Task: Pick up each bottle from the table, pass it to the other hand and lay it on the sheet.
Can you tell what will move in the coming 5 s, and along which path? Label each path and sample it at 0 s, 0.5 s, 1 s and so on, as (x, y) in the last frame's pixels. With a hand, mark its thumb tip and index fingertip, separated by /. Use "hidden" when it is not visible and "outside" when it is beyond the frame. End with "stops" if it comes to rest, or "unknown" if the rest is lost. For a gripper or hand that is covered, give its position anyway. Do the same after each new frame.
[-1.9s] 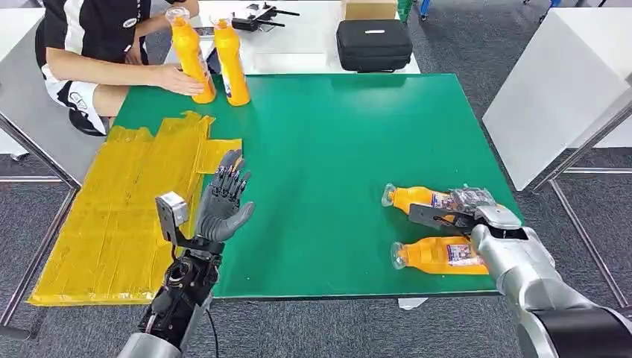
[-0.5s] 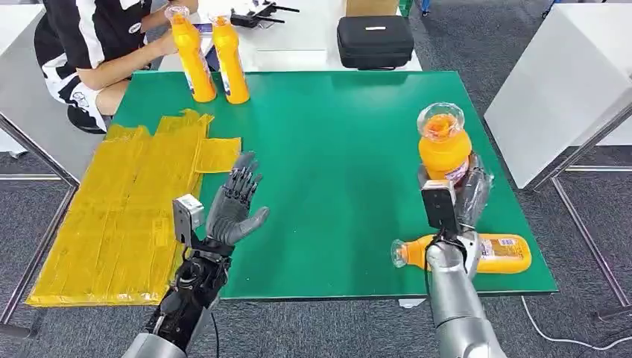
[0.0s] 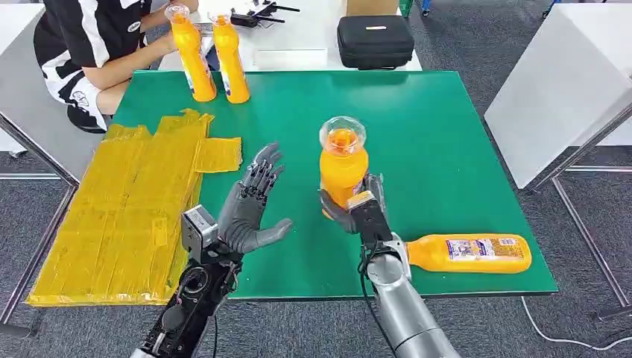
orange juice bottle: (343, 172) (298, 188) (289, 191) (281, 194) (274, 197) (266, 201) (262, 202) (261, 202) (258, 201) (244, 197) (221, 194)
left robot hand: (290, 222)/(276, 144) (288, 225)/(271, 146) (288, 226)/(270, 146) (287, 226)/(269, 145) (285, 224)/(268, 143) (282, 217)/(263, 139) (280, 217)/(267, 150) (279, 217)/(275, 170) (276, 211)/(270, 175) (265, 203)/(261, 170) (249, 202)/(251, 169)
right robot hand: (321, 193)/(367, 175) (282, 215)/(326, 185) (278, 220)/(316, 186) (273, 224)/(306, 188) (269, 229)/(298, 190) (263, 233)/(290, 192) (260, 234)/(286, 193) (259, 234)/(286, 193) (259, 236)/(285, 181) (266, 237)/(294, 161) (282, 237)/(315, 159)

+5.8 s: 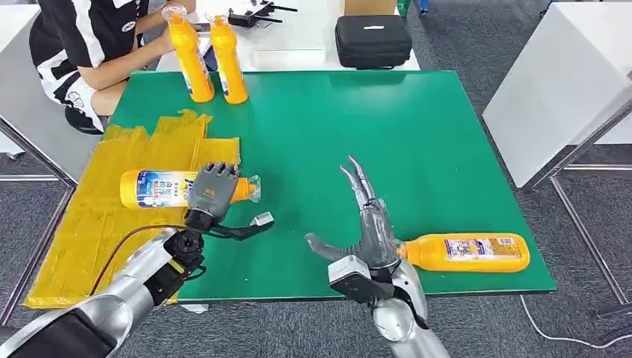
orange juice bottle: (186, 189) (176, 185) (172, 180) (178, 177) (183, 178) (183, 178) (183, 178) (183, 178) (183, 178) (183, 178) (175, 178)
left robot hand: (223, 201)/(235, 168) (212, 198)/(219, 168) (207, 196)/(209, 169) (215, 202)/(214, 163) (227, 206)/(215, 149) (234, 204)/(206, 143) (236, 208)/(209, 146) (240, 208)/(213, 146) (243, 209)/(217, 145) (246, 207)/(220, 144) (248, 207)/(222, 145)
right robot hand: (307, 236)/(350, 156) (306, 243)/(346, 163) (306, 247)/(343, 168) (320, 244)/(343, 172) (367, 245)/(372, 184) (431, 261)/(432, 204) (469, 272)/(475, 221) (483, 273)/(488, 228) (491, 274)/(497, 231) (483, 267)/(496, 227) (475, 262)/(491, 224)
human hand on the left: (170, 28)/(180, 32) (170, 28)/(180, 32) (170, 28)/(180, 32) (171, 28)/(181, 32) (170, 27)/(180, 31) (168, 23)/(179, 25) (166, 16)/(178, 17) (165, 15)/(178, 16) (165, 14)/(177, 16) (172, 75)/(176, 87) (169, 125)/(165, 144)
human hand on the right: (182, 6)/(192, 11) (182, 7)/(192, 11) (182, 7)/(192, 12) (183, 7)/(193, 12) (183, 7)/(193, 12) (166, 29)/(174, 35) (140, 61)/(146, 69) stops

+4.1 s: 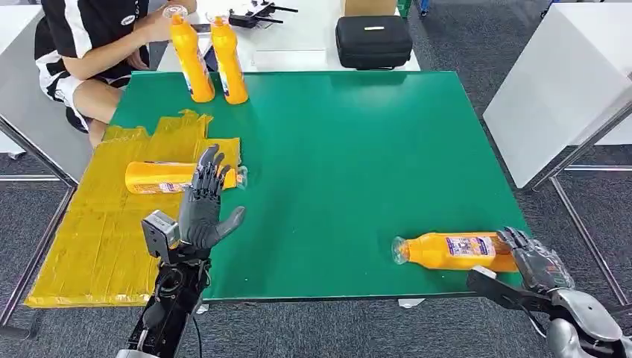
orange juice bottle: (183, 178) (183, 178) (171, 178) (151, 179) (130, 179) (139, 132) (154, 73) (160, 49) stops
orange juice bottle: (464, 251) (463, 246) (458, 243) (448, 241) (439, 240) (409, 208) (374, 168) (335, 163) (293, 182) (252, 201) (250, 200)
left robot hand: (244, 209)/(217, 145) (247, 207)/(221, 144) (248, 207)/(222, 145) (247, 209)/(222, 148) (247, 211)/(221, 152) (264, 219)/(242, 154) (286, 228)/(269, 157) (292, 230)/(275, 156) (287, 227)/(269, 153) (282, 225)/(262, 150) (280, 223)/(264, 163)
right robot hand: (491, 274)/(498, 231) (482, 265)/(496, 226) (474, 261)/(489, 224) (467, 260)/(478, 224) (461, 259)/(468, 224) (422, 232)/(437, 197) (375, 199)/(401, 164) (339, 198)/(363, 161) (310, 218)/(322, 177) (280, 237)/(281, 193) (277, 240)/(281, 195)
human hand on the left: (165, 14)/(177, 16) (173, 91)/(175, 105) (165, 127)/(160, 146) (146, 135)/(136, 154) (127, 143)/(112, 162) (129, 107)/(120, 122) (136, 59)/(137, 69) (142, 41)/(148, 48) (148, 43)/(156, 49) (153, 44)/(163, 50) (153, 44)/(163, 50)

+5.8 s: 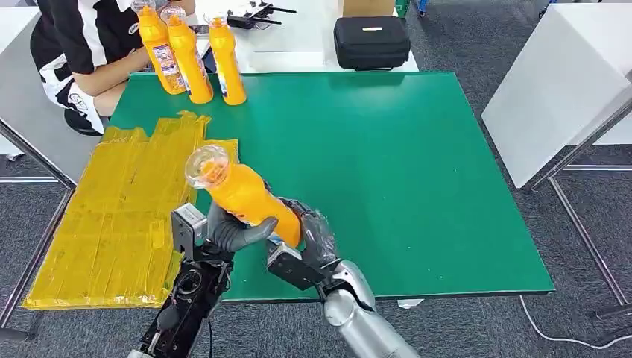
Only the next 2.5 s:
orange juice bottle: (248, 198) (237, 179) (231, 183) (189, 173) (166, 187) (155, 193)
left robot hand: (275, 221)/(267, 184) (265, 195)/(222, 156) (251, 204)/(233, 159) (207, 188)/(208, 152) (184, 199)/(193, 172) (172, 203)/(181, 178)
right robot hand: (272, 243)/(279, 199) (287, 234)/(332, 158) (311, 225)/(371, 147) (323, 217)/(388, 143) (329, 217)/(395, 146) (329, 219)/(393, 148)

